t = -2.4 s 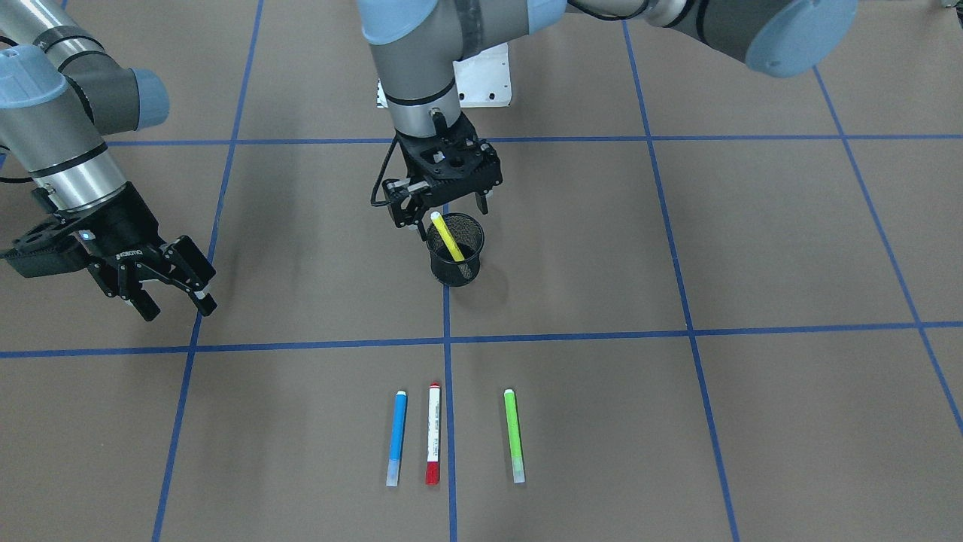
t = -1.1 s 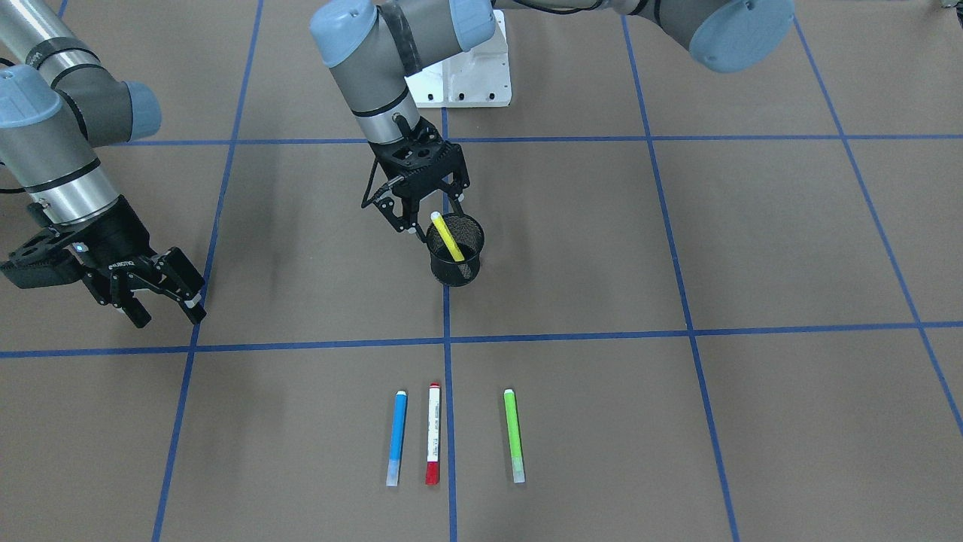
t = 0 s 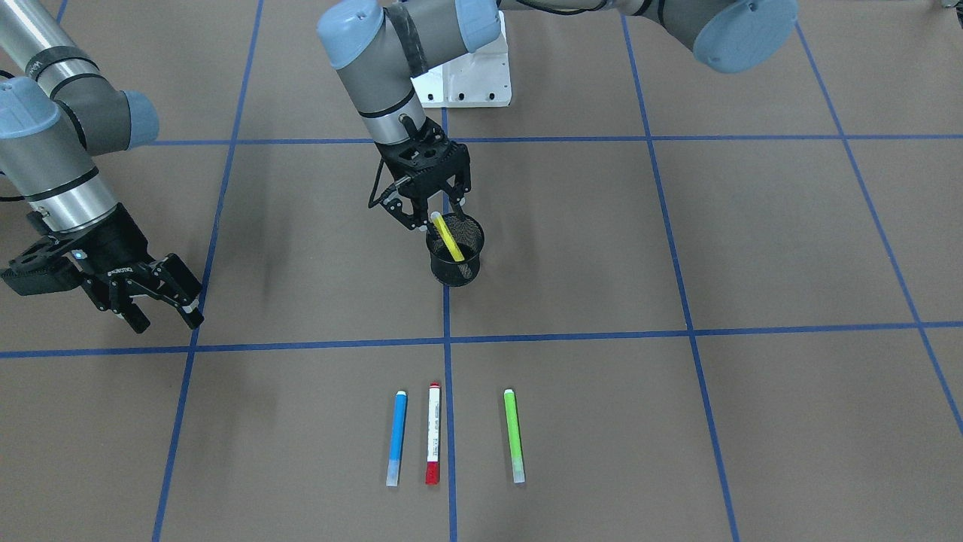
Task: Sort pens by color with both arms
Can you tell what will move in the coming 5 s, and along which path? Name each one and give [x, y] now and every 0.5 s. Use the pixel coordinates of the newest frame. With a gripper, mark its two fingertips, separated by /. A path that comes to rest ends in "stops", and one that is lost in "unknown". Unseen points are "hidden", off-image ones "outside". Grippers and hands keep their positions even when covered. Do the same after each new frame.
yellow highlighter pen: [451, 245] [451, 245] [451, 244] [451, 242] [448, 225] [473, 262] [525, 350] [576, 439] [592, 482] [568, 474] [543, 465]
robot's left gripper: [460, 221]/[435, 238] [458, 218]/[433, 235] [454, 215]/[430, 230] [447, 219]/[438, 225] [438, 196]/[429, 201] [475, 208]/[464, 213] [549, 351]/[539, 356] [605, 446]/[598, 450] [592, 440]/[585, 444] [581, 430]/[574, 433] [591, 419]/[559, 430]
robot's right gripper: [198, 327]/[147, 331] [198, 327]/[147, 331] [196, 331]/[146, 335] [197, 332]/[146, 336] [197, 334]/[147, 337] [199, 332]/[148, 336] [208, 310]/[160, 315] [207, 295]/[160, 300] stops

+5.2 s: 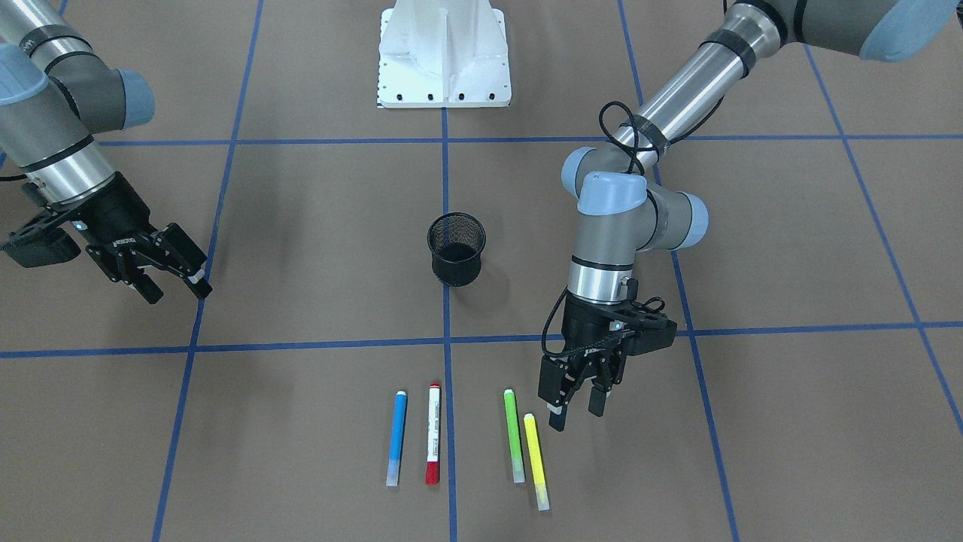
robot's left gripper: [596, 408]/[551, 420] [639, 374]/[587, 378] [761, 340]/[703, 337] [915, 290]/[850, 278] outside/[918, 229] outside/[919, 195] outside/[923, 179] outside/[928, 177] outside/[952, 180] outside/[960, 180] outside/[961, 183]
robot's right gripper: [208, 297]/[162, 302] [188, 301]/[141, 306] [99, 319]/[46, 325] outside outside outside outside outside outside outside outside

